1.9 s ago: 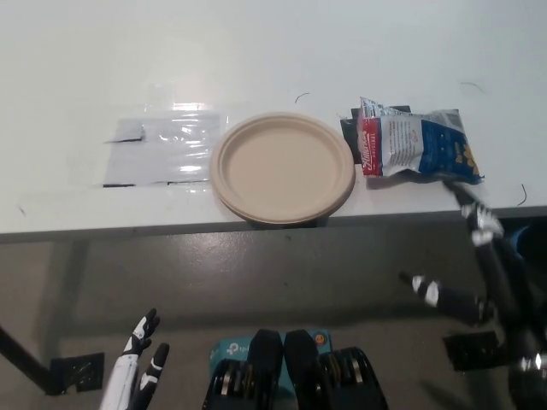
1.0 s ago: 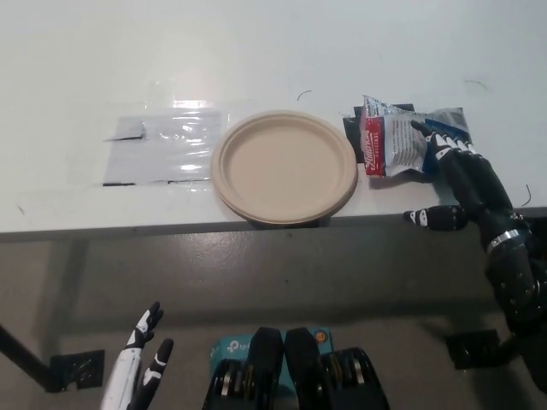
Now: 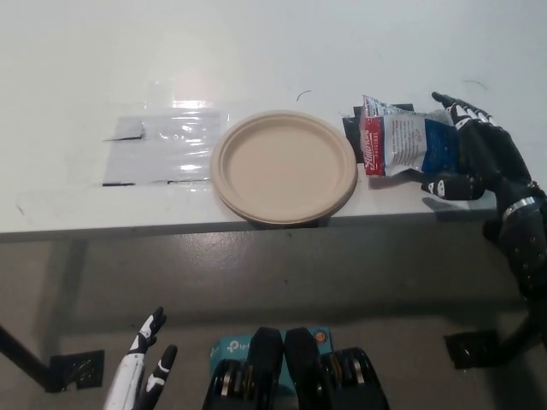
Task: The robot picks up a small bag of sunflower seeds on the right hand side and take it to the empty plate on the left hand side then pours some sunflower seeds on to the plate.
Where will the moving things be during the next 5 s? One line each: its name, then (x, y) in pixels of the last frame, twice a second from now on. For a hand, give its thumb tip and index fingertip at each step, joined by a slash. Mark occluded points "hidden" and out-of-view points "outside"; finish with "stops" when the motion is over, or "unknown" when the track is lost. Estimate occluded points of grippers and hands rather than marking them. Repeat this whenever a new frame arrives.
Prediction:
red, white and blue sunflower seed bag: (420, 143) (420, 143) (420, 143) (420, 143) (420, 143) (415, 141) (411, 137) (409, 134) (415, 132) (418, 131) (405, 118)
right robot hand: (423, 186)/(433, 95) (432, 194)/(443, 106) (430, 190)/(444, 109) (427, 184)/(437, 97) (425, 180)/(436, 99) (420, 176)/(437, 98) (411, 173)/(426, 102) (406, 168)/(417, 99) (412, 157)/(423, 103) (414, 152)/(424, 103) (398, 141)/(405, 84)

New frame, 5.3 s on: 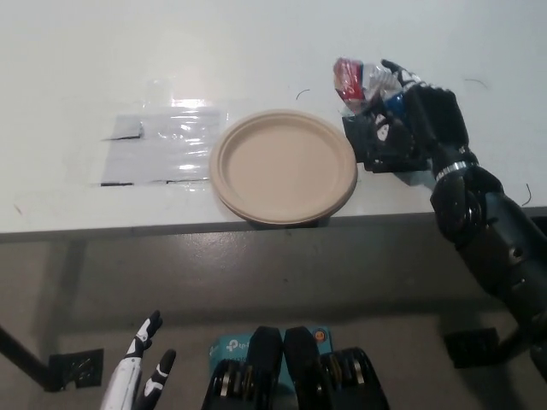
red, white and blue sunflower seed bag: (386, 100) (377, 99) (350, 100) (341, 112) (344, 137) (336, 150) (333, 137) (331, 117) (336, 112) (345, 116) (347, 102)
left robot hand: (172, 351)/(157, 312) (172, 353)/(158, 313) (173, 348)/(158, 309) (173, 346)/(159, 307) (173, 340)/(159, 300) (174, 339)/(159, 298) (175, 341)/(161, 300) (179, 343)/(165, 302) (181, 341)/(167, 298) (179, 335)/(166, 291) (182, 331)/(168, 285)
right robot hand: (379, 121)/(383, 62) (372, 116)/(368, 66) (353, 119)/(338, 73) (351, 134)/(326, 86) (356, 151)/(332, 114) (351, 166)/(324, 132) (350, 153)/(319, 120) (347, 134)/(315, 104) (347, 129)/(317, 101) (352, 131)/(325, 106) (355, 119)/(325, 97)

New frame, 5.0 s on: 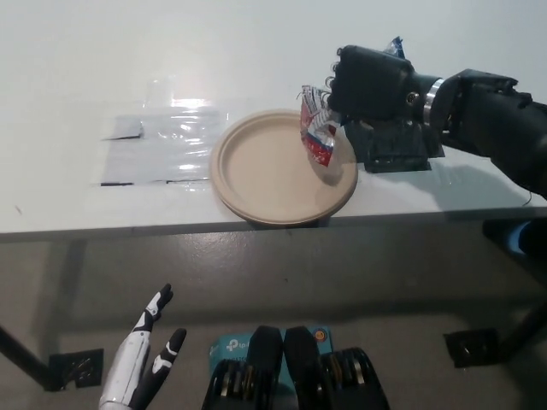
red, white and blue sunflower seed bag: (347, 102) (346, 88) (338, 85) (328, 98) (327, 102) (332, 95) (331, 95) (327, 99) (327, 106) stops
right robot hand: (355, 119)/(325, 97) (353, 106)/(324, 83) (345, 103)/(314, 81) (337, 115)/(303, 96) (335, 120)/(301, 102) (340, 112)/(307, 92) (339, 112)/(306, 91) (336, 118)/(302, 97) (335, 124)/(303, 102) (334, 127)/(303, 102) (332, 122)/(303, 97)

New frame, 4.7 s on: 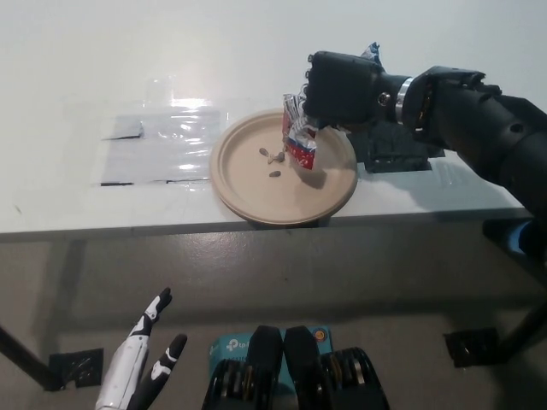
red, white and blue sunflower seed bag: (327, 107) (327, 104) (340, 99) (374, 108) (396, 108) (415, 120) (422, 138) (423, 141) (423, 141) (417, 141) (416, 142)
left robot hand: (182, 336)/(168, 289) (182, 341)/(168, 294) (182, 342)/(168, 296) (181, 349)/(166, 303) (178, 359)/(162, 315) (171, 361)/(155, 317) (170, 358)/(154, 313) (170, 352)/(155, 306) (176, 327)/(160, 283) (183, 288)/(171, 245) (185, 269)/(177, 226)
right robot hand: (333, 126)/(303, 100) (331, 120)/(303, 95) (346, 117)/(322, 82) (373, 117)/(355, 75) (394, 103)/(388, 58) (412, 125)/(415, 70) (391, 160)/(409, 84) (370, 150)/(390, 62) (383, 149)/(428, 36) (382, 235)/(431, 120) (370, 322)/(411, 220)

